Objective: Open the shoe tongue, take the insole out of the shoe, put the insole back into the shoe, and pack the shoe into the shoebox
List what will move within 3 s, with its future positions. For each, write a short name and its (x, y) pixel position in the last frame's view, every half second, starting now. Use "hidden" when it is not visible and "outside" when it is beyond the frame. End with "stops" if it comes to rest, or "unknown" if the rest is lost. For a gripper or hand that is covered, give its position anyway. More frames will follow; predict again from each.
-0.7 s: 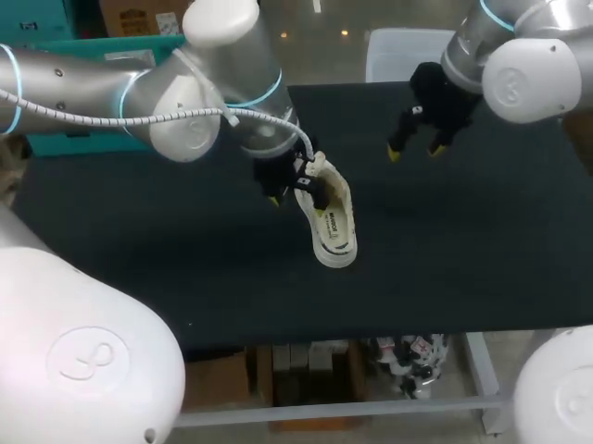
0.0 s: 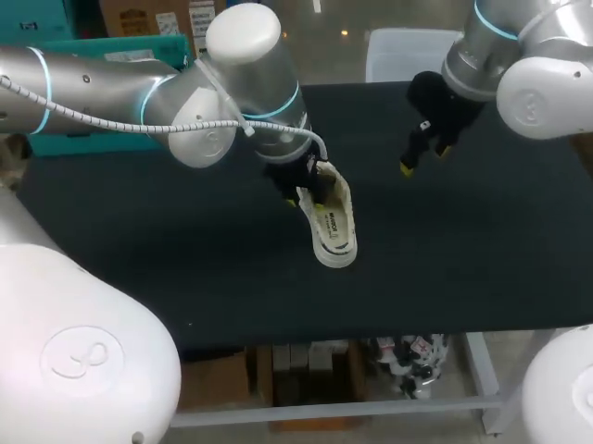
black and white canvas sneaker: (324, 206) (321, 207) (294, 194) (271, 169) (225, 117) (165, 66) (110, 48)
robot's left gripper: (307, 200) (305, 199) (281, 179) (255, 151) (207, 94) (149, 39) (89, 17)
robot's right gripper: (425, 158) (425, 167) (423, 173) (421, 178) stops

